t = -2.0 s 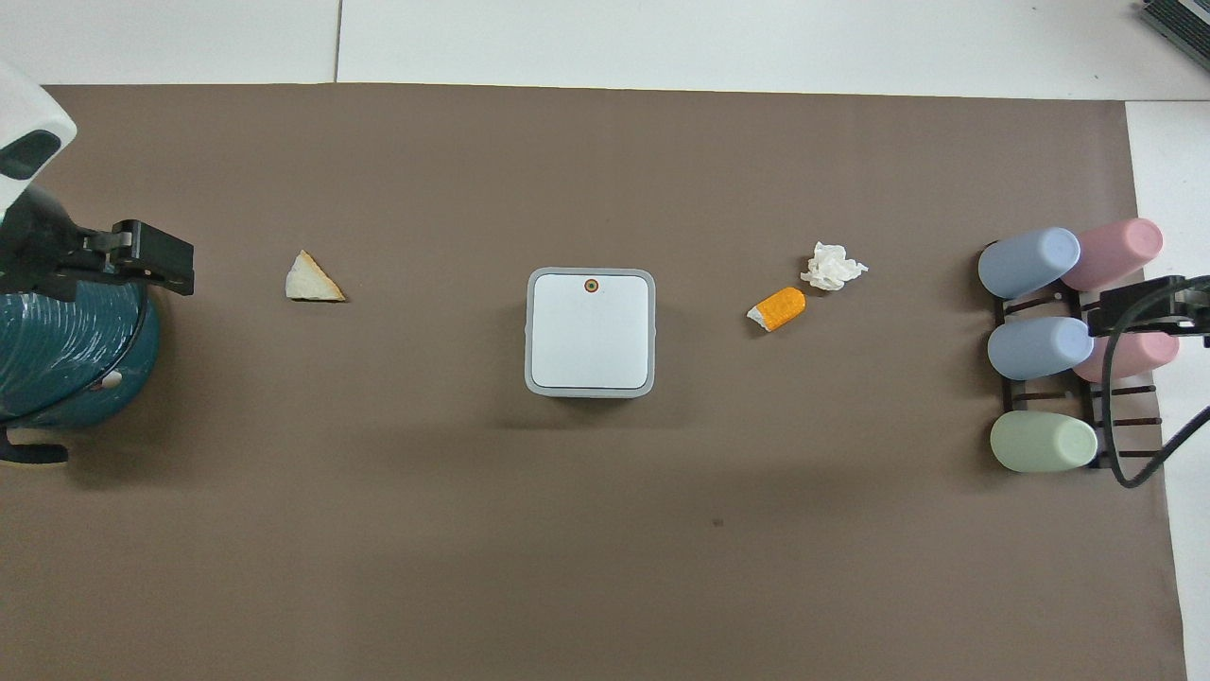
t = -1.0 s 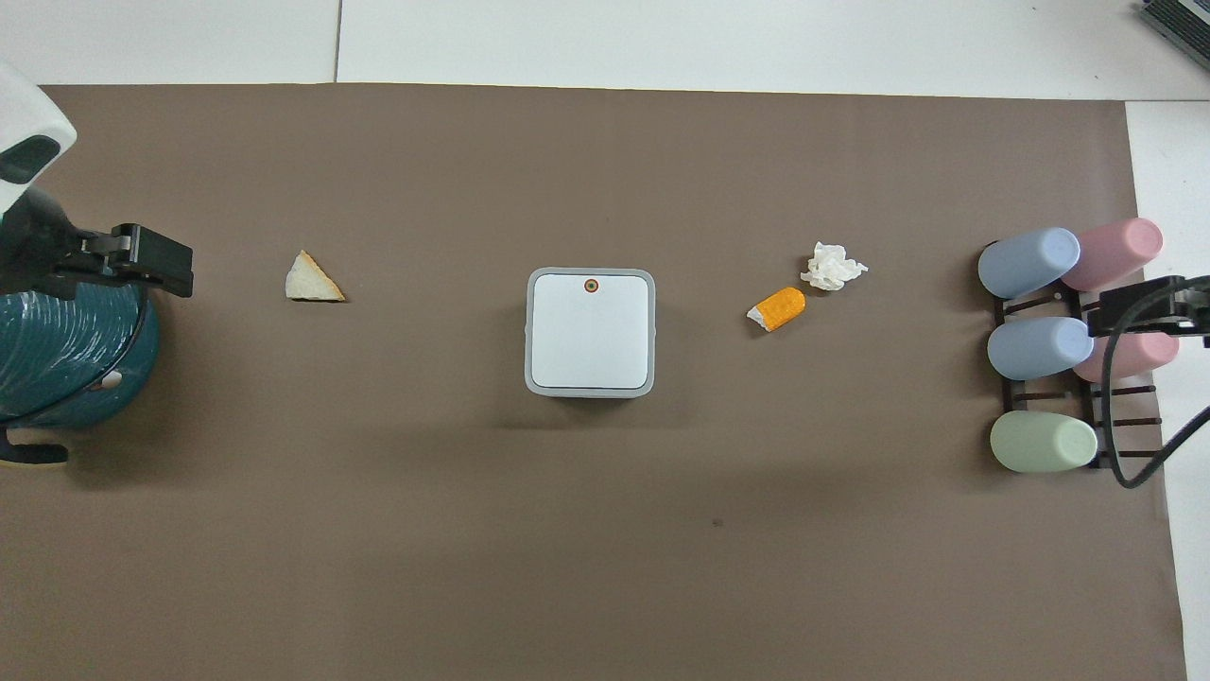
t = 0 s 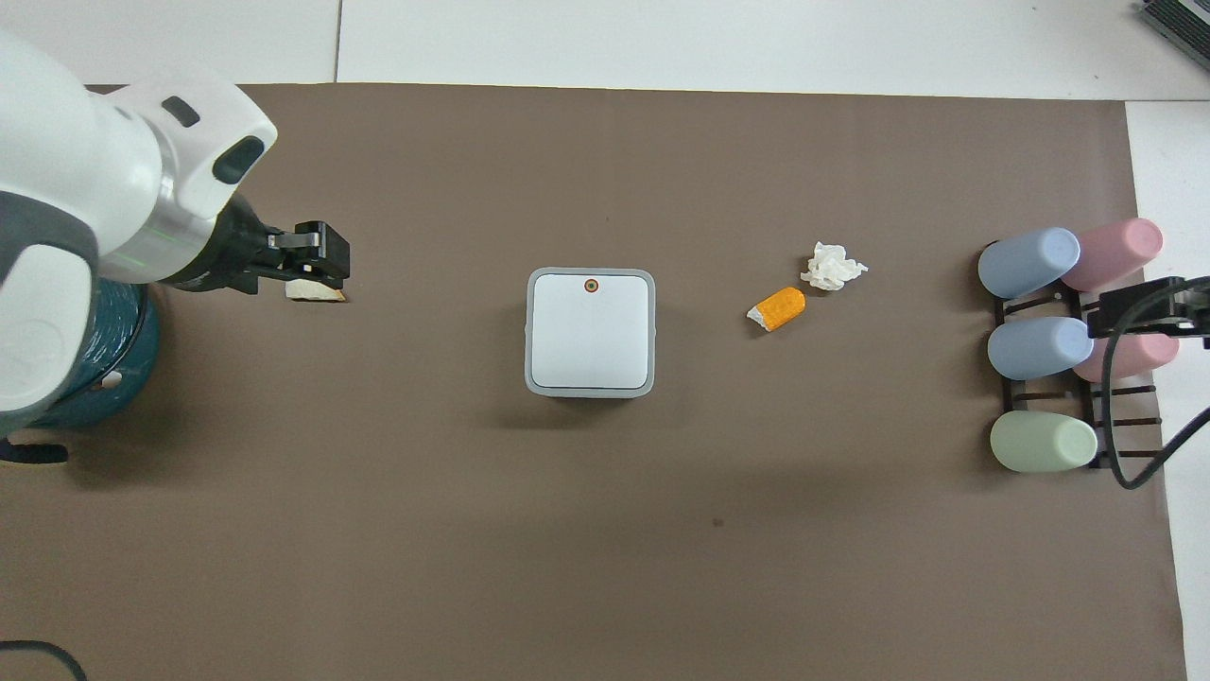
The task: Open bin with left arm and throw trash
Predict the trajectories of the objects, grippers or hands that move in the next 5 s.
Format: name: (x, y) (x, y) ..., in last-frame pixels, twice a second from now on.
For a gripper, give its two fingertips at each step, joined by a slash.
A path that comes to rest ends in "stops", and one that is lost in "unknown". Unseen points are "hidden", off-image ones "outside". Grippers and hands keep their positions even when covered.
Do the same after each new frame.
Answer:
white bin lid: (590, 331) (590, 331) (590, 331) (590, 331) (590, 331) (590, 331) (590, 331) (590, 333) (590, 350) (590, 373) (590, 373)
crumpled white paper: (832, 267) (832, 267) (832, 267) (832, 267) (832, 267) (832, 267) (832, 267) (832, 267) (835, 270) (846, 262) (804, 256)
robot's left gripper: (334, 273)/(255, 279) (439, 260)/(410, 266) (476, 245)/(475, 245) (537, 257)/(536, 257) (568, 268)/(567, 269) (583, 275)/(582, 276) (585, 277)/(584, 277) (564, 281)/(563, 281) (526, 311)/(525, 311) (397, 282)/(397, 282) (230, 259)/(229, 259)
robot's right gripper: (1205, 335)/(1097, 326) (1205, 336)/(1097, 326) (1178, 329)/(1075, 320) (1097, 302)/(1005, 295) (961, 267)/(885, 257) (890, 266)/(824, 254) (868, 265)/(805, 255) (858, 264)/(798, 255) (836, 270)/(826, 268) (843, 249)/(840, 249) (803, 225)/(799, 224)

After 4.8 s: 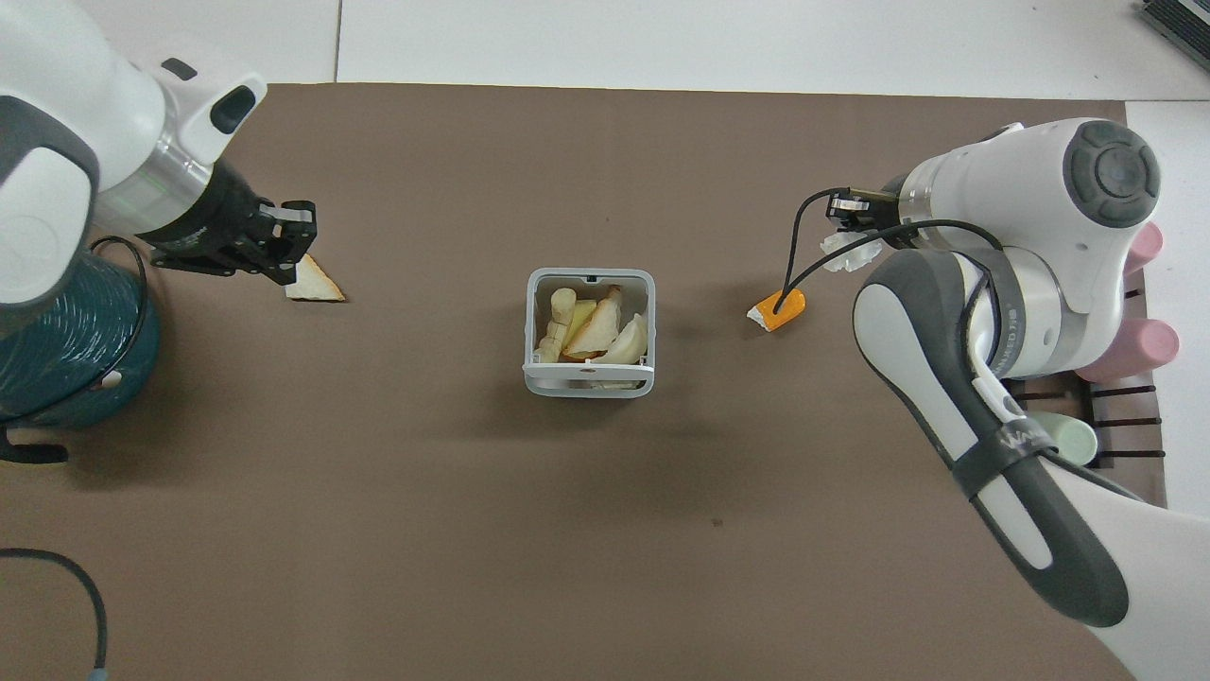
crumpled white paper: (853, 250) (728, 266) (646, 298) (615, 329) (599, 330) stops
pale bread wedge: (312, 280) (312, 280) (312, 280) (312, 280) (312, 280) (312, 280) (312, 276) (322, 262) (402, 264) (536, 296) (603, 317)
robot's left gripper: (283, 270)/(282, 270) (216, 232)/(175, 239) (278, 234)/(227, 244) (300, 253)/(238, 267) (326, 268)/(266, 279) (336, 274)/(284, 284) (320, 276)/(300, 280) (311, 256)/(296, 259) (415, 249)/(398, 254) (551, 284)/(534, 291) (598, 309)/(584, 317)
robot's right gripper: (845, 224)/(841, 224) (722, 236)/(718, 234) (639, 269)/(635, 268) (616, 301)/(611, 299) (645, 313)/(592, 288) (723, 259)/(661, 223) (850, 253)/(783, 221) (851, 299)/(796, 253) (818, 326)/(770, 280) (806, 336)/(759, 291) (791, 325)/(770, 305)

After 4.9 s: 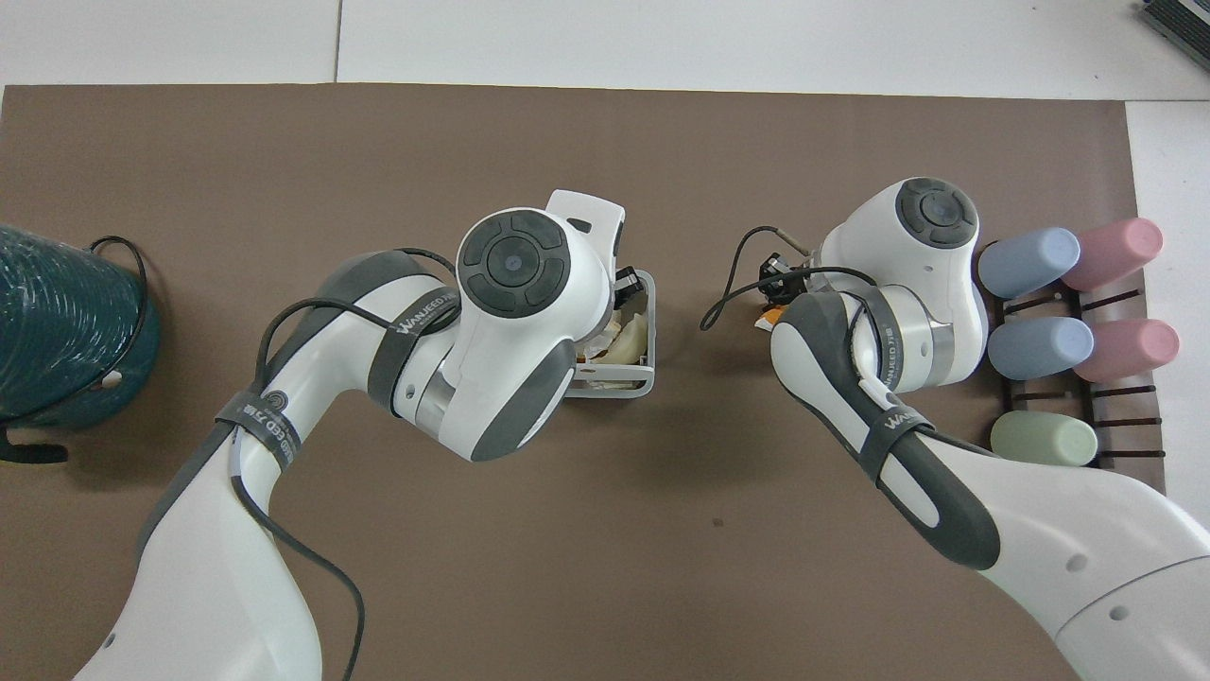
orange food scrap: (783, 314) (802, 295) (784, 283) (697, 289) (606, 300) (573, 312) (562, 329) (552, 335) stops
robot's left gripper: (596, 306)/(583, 314) (623, 299)/(567, 331) (591, 267)/(525, 310) (417, 254)/(336, 281) (208, 259)/(117, 270) (191, 281)/(94, 285) (178, 341)/(73, 345) (204, 331)/(104, 335) stops
robot's right gripper: (790, 327)/(770, 307) (810, 301)/(788, 281) (816, 277)/(791, 256) (699, 300)/(676, 276) (605, 304)/(587, 275) (579, 321)/(561, 293) (577, 336)/(556, 305) (595, 345)/(555, 282) (626, 286)/(590, 217) (735, 232)/(680, 182) (894, 205)/(818, 182)

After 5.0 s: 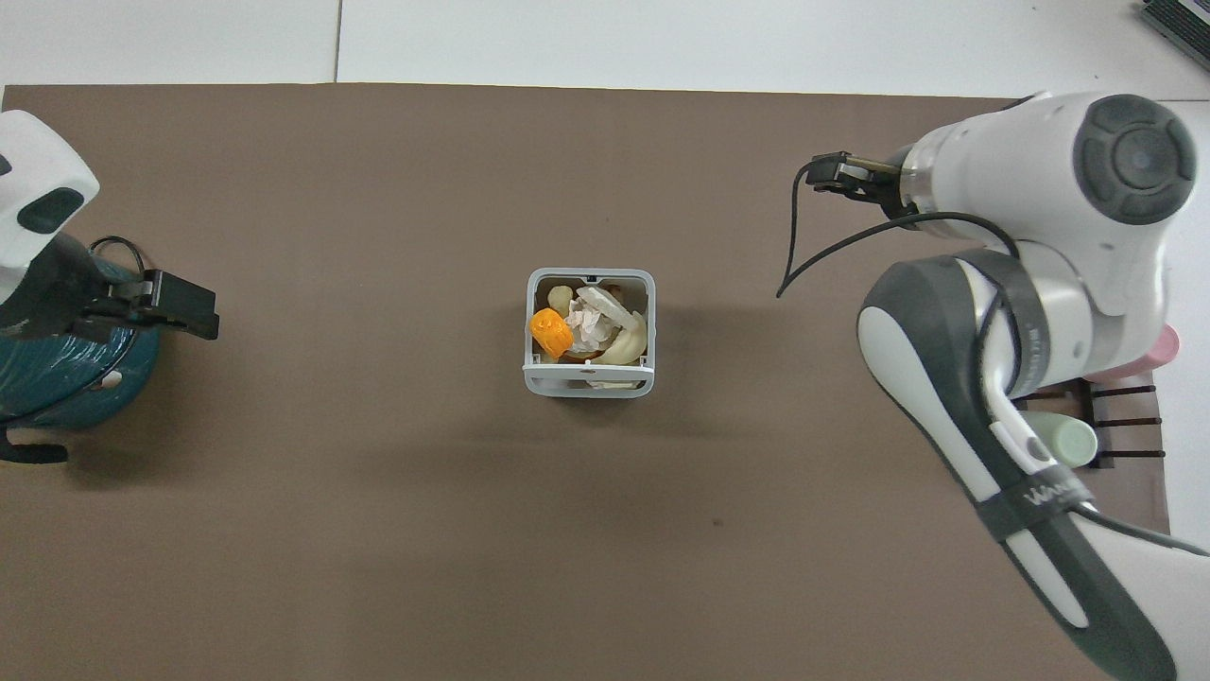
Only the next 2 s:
robot's left gripper: (206, 324)/(105, 329) (191, 321)/(89, 328) (178, 320)/(76, 325) stops
robot's right gripper: (902, 205)/(826, 183) (1058, 245)/(963, 227) (1204, 297)/(1094, 283) outside/(1102, 298) (1188, 336)/(1078, 322)

